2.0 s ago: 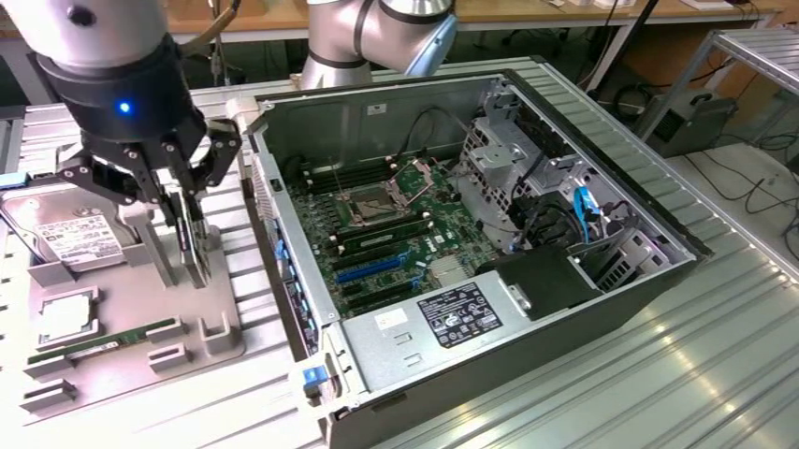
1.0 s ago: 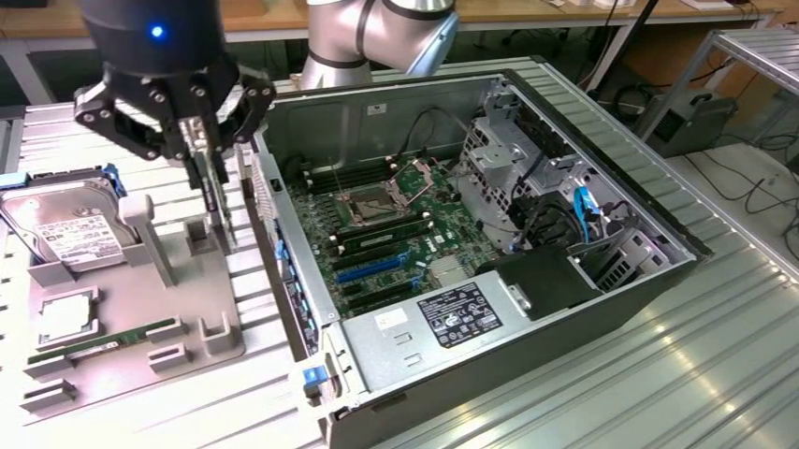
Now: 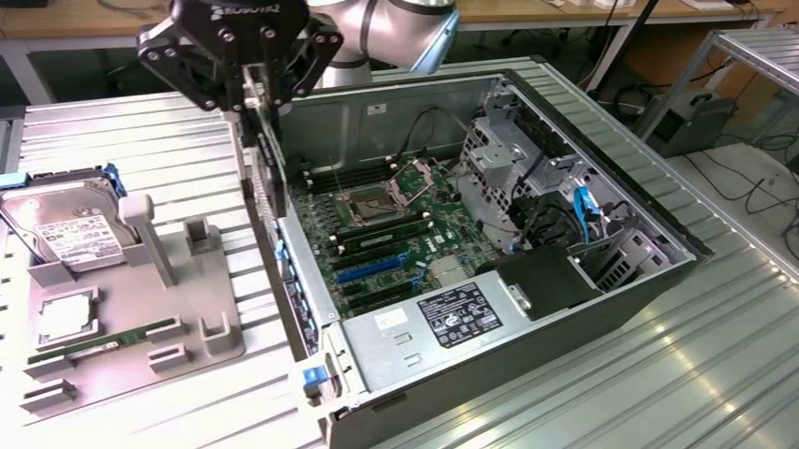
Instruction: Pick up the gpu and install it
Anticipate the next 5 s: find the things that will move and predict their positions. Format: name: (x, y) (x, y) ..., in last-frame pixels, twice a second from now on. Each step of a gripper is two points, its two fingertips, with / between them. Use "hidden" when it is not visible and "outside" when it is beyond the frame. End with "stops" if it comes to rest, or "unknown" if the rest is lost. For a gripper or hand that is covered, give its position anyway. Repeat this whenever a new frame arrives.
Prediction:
graphics card with black fan: (267, 158) (293, 152) (319, 150) (343, 151) (361, 151) (376, 151) (388, 151) (400, 151) (412, 151) stops
gripper: (271, 137)/(252, 140) (296, 132)/(277, 135) (322, 131)/(304, 134) (344, 134)/(327, 136) (366, 137)/(350, 139) (392, 141)/(377, 144) (419, 146)/(405, 148) stops

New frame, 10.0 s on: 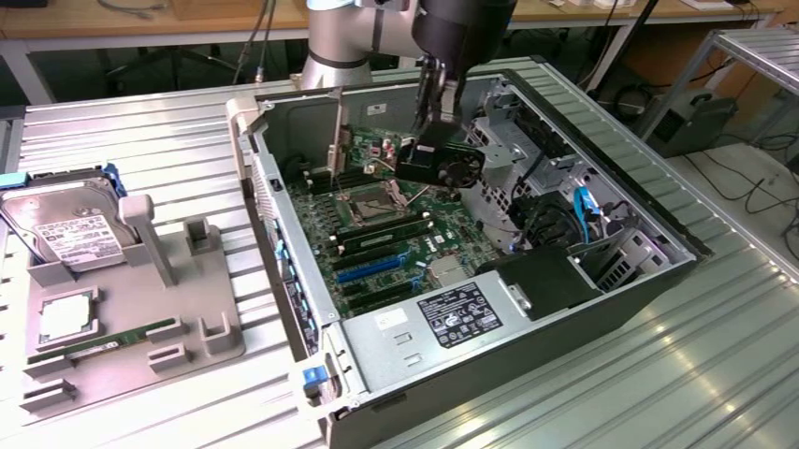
graphics card with black fan: (407, 158) (406, 161) (406, 163) (405, 168) (404, 172) (403, 177) (403, 177) (402, 178) (397, 184) (392, 190) (388, 197)
gripper: (419, 152)/(419, 163) (418, 154)/(420, 164) (417, 156)/(420, 166) (416, 160)/(420, 170) (414, 164)/(420, 174) (413, 168)/(420, 178) (413, 168)/(420, 178) (413, 168)/(420, 178) (413, 169)/(420, 179) (402, 178)/(409, 188) (397, 186)/(404, 196)

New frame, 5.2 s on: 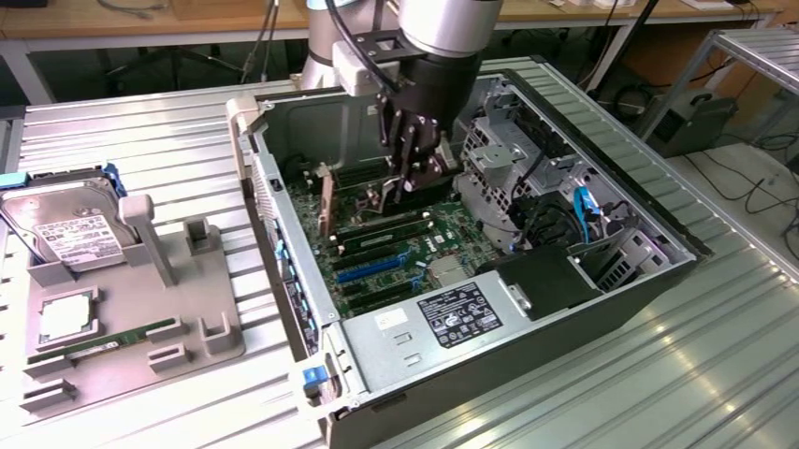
graphics card with black fan: (386, 200) (381, 208) (378, 215) (375, 222) (374, 226) (374, 230) (374, 234) (371, 239) (370, 242) (369, 246) (368, 249)
gripper: (396, 189)/(403, 200) (393, 196)/(399, 207) (389, 204)/(395, 214) (383, 212)/(390, 222) (382, 218)/(388, 228) (383, 223)/(388, 234) (383, 229)/(388, 240) (382, 233)/(387, 244) (376, 238)/(380, 249) (375, 241)/(380, 252) (374, 244)/(379, 255)

